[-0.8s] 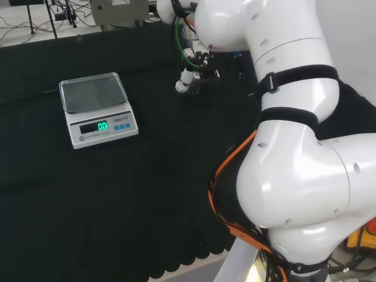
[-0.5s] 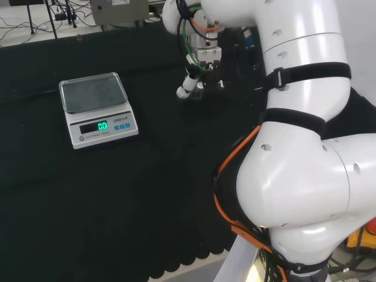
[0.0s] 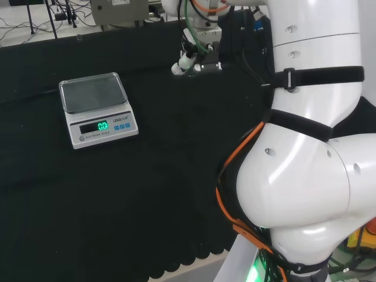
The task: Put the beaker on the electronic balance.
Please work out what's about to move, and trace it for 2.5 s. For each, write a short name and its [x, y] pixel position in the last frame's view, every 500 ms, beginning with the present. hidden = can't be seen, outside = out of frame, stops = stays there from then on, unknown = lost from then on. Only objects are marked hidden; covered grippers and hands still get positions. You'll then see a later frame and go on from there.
small clear glass beaker: [190, 69] [163, 55] [137, 65] [111, 76] [99, 83] [98, 90]
robot's hand: [183, 67] [155, 51] [108, 55] [90, 75] [88, 85] [88, 92]

